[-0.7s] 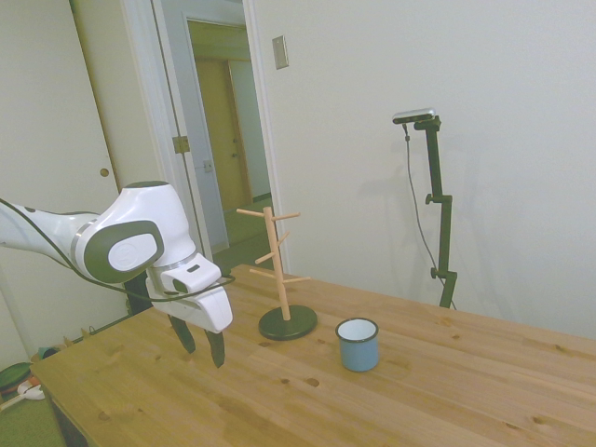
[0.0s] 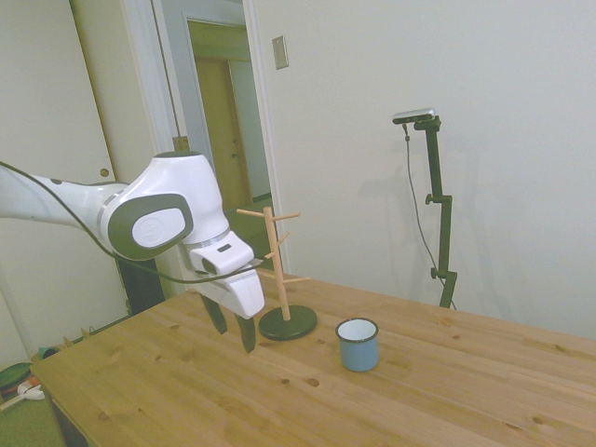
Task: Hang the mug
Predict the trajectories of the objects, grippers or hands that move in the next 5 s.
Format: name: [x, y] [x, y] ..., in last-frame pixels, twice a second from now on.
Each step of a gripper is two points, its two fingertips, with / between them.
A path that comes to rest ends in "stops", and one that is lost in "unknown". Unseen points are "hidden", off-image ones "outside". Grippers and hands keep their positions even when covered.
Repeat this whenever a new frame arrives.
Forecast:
blue enamel mug: [358, 345] [358, 345] [358, 345] [358, 345] [358, 345] [358, 345] [358, 345] [358, 345] [351, 336] [339, 320] [327, 305]
gripper: [254, 345]/[229, 328] [336, 331]/[305, 319] [382, 334]/[348, 321] [406, 341]/[372, 328] [391, 339]/[359, 327] [386, 350]/[354, 338] [384, 351]/[353, 339] [381, 349]/[358, 340] [372, 345]/[363, 341] [367, 341]/[367, 341] [344, 306]/[344, 306]

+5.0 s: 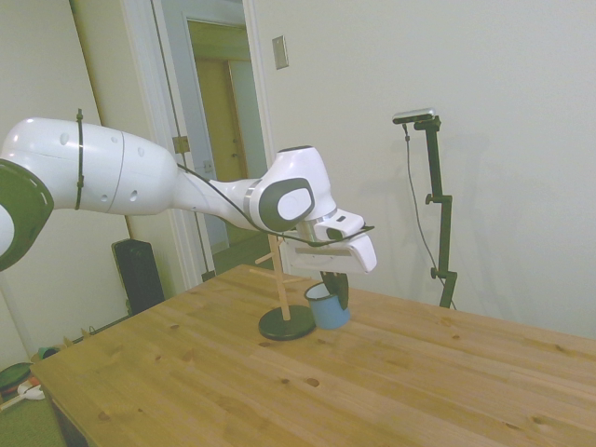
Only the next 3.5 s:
blue enamel mug: [327, 305] [309, 297] [294, 290] [286, 290] [283, 293] [284, 298] [290, 305] [296, 305]
gripper: [344, 306]/[344, 306] [322, 295]/[322, 295] [306, 287]/[306, 287] [298, 285]/[298, 285] [294, 288]/[294, 288] [293, 292]/[293, 292] [303, 293]/[291, 293] [325, 293]/[302, 291]

